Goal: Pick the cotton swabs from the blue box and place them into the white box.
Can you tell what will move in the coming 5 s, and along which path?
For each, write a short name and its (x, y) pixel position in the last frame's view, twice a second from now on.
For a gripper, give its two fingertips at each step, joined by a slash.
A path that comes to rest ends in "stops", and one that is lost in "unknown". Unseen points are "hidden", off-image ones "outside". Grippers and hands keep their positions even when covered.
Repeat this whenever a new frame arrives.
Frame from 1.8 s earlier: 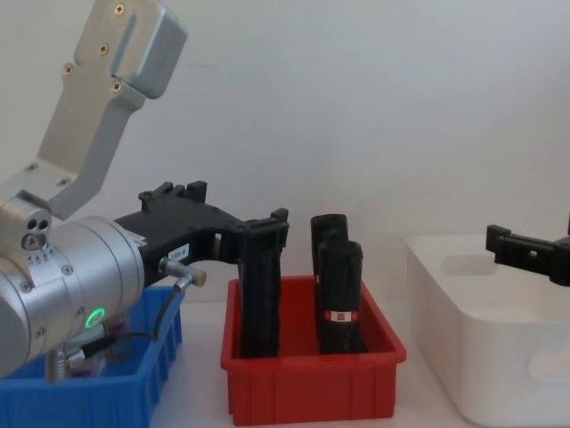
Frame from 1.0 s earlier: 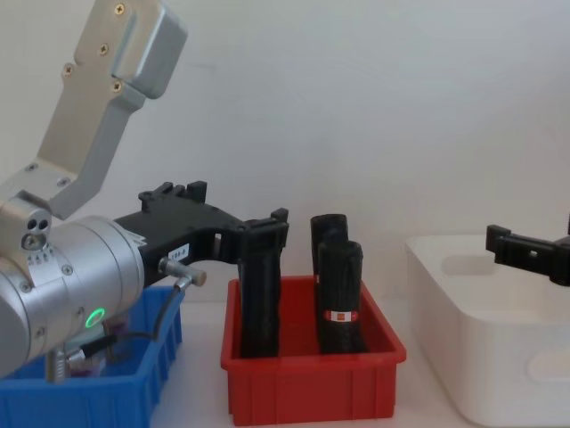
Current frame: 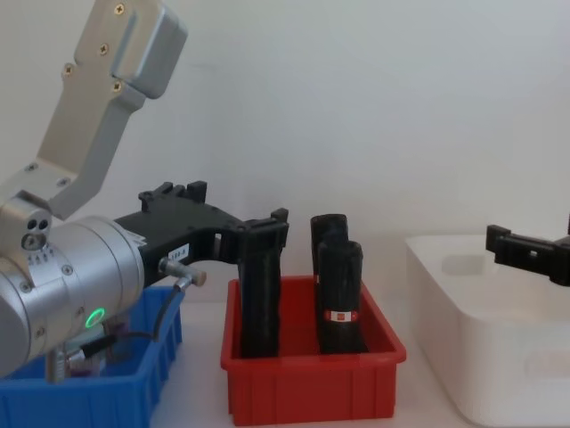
clear swab jar with light blue lid: (80, 362) (80, 362) (80, 362) (80, 362) (80, 362) (80, 362) (80, 362) (82, 361) (84, 354) (85, 320) (114, 257)
left gripper: (199, 192)/(281, 220) (179, 196)/(260, 222) (131, 216)/(209, 238) (86, 245)/(160, 263) (59, 276)/(132, 293) (51, 299)/(122, 317) (50, 317)/(118, 335) (54, 325)/(114, 342) (58, 326)/(109, 339) (58, 291)/(112, 303) (88, 221)/(139, 235)

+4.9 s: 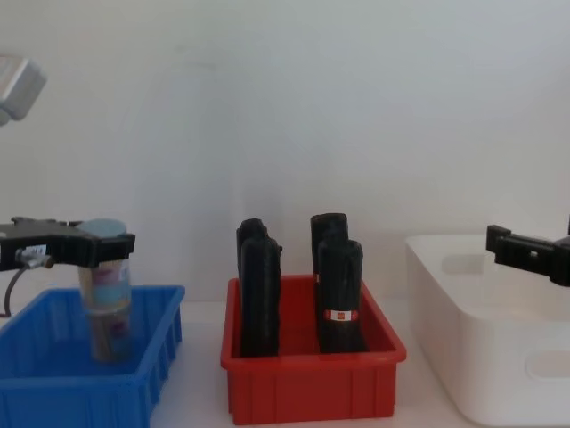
clear swab jar with light blue lid: (103, 265) (155, 225) (212, 197) (263, 187) (283, 184) (290, 183) stops
left gripper: (77, 230)/(129, 243) (129, 187)/(179, 202) (186, 154)/(233, 170) (237, 140)/(285, 157) (258, 135)/(306, 152) (265, 133)/(313, 150) stops
right gripper: (494, 238)/(568, 224) (494, 238)/(568, 224) (494, 238)/(568, 224) (491, 238)/(568, 222) (465, 231)/(544, 210) (417, 216)/(489, 183) (363, 212)/(428, 168) (317, 218)/(377, 166) (308, 222)/(367, 174) (299, 226)/(357, 182) (291, 225)/(345, 186)

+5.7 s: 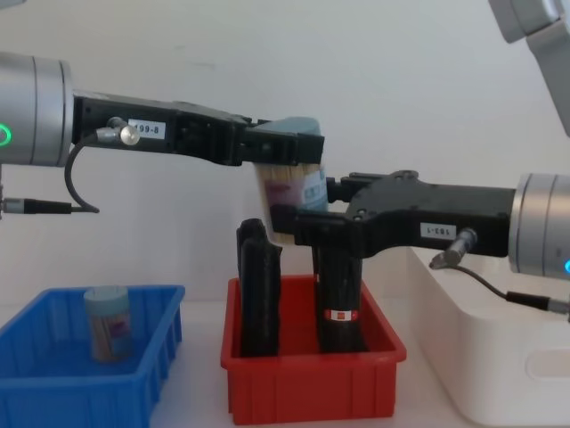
clear swab jar with light blue lid: (291, 181) (288, 177) (293, 177) (348, 181) (415, 186) (486, 206) (512, 249) (512, 340) (536, 363) stops
left gripper: (266, 132)/(314, 149) (264, 130)/(319, 152) (264, 129)/(321, 152) (264, 129)/(322, 152) (264, 129)/(322, 152) (264, 129)/(322, 152) (264, 129)/(322, 152) (264, 129)/(322, 152) (264, 129)/(322, 152) (264, 129)/(322, 152) (259, 144)/(319, 169)
right gripper: (281, 218)/(324, 189) (277, 215)/(320, 185) (282, 215)/(326, 186) (336, 217)/(381, 191) (401, 220)/(447, 197) (473, 236)/(518, 216) (497, 276)/(541, 258) (492, 292)/(545, 272) (489, 284)/(552, 261) (495, 253)/(560, 230) (494, 248)/(563, 226)

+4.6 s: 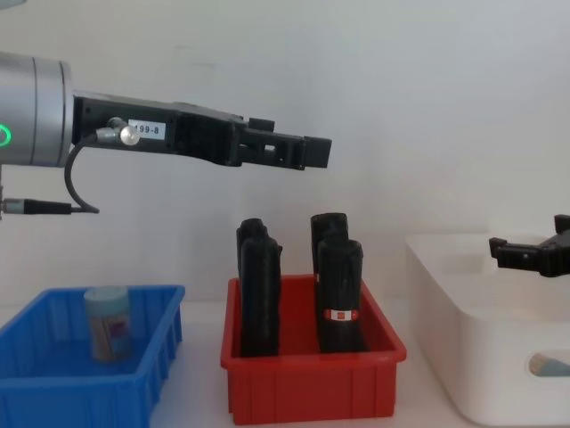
left gripper: (264, 129)/(322, 152) (257, 147)/(319, 173) (242, 166)/(311, 195) (225, 179)/(299, 210) (208, 189)/(288, 218) (199, 192)/(282, 221) stops
right gripper: (496, 247)/(561, 224) (493, 249)/(563, 226) (493, 246)/(568, 227) (494, 241)/(568, 225) (495, 238)/(568, 224) (487, 239)/(563, 224) (468, 240)/(545, 223) (427, 244)/(498, 225) (375, 252)/(439, 231) (337, 265)/(392, 243) (322, 274)/(364, 255)

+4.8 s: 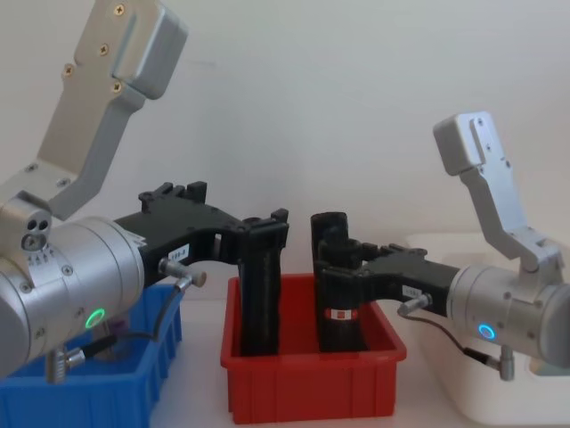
clear swab jar with light blue lid: (536, 363) (536, 363) (536, 363) (536, 363) (536, 363) (536, 363) (537, 363) (542, 363) (547, 364) stops
black bag roll with red label: (340, 312) (337, 310) (339, 272) (365, 202) (412, 218) (458, 234) (495, 252) (495, 277) (494, 302) (494, 317) (494, 317)
right gripper: (322, 274)/(368, 252) (321, 276)/(358, 259) (336, 239)/(370, 222) (363, 168)/(401, 152) (406, 159)/(446, 145) (448, 150)/(490, 139) (480, 144)/(527, 134) (473, 150)/(529, 138) (465, 155)/(532, 141) (461, 160)/(534, 145) (462, 162)/(536, 147)

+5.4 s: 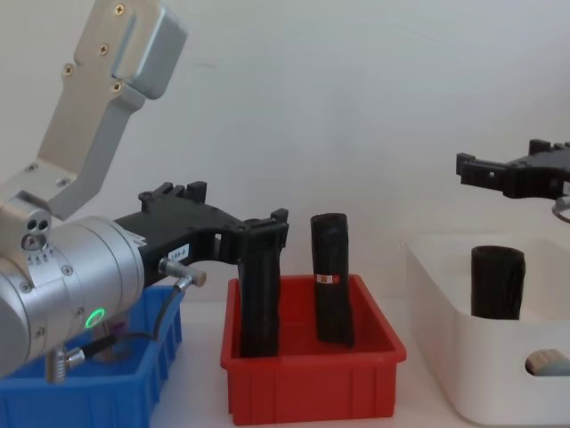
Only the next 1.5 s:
right gripper: (463, 164)/(537, 149) (475, 193)/(550, 178) (487, 221)/(562, 207) (494, 238)/(568, 224)

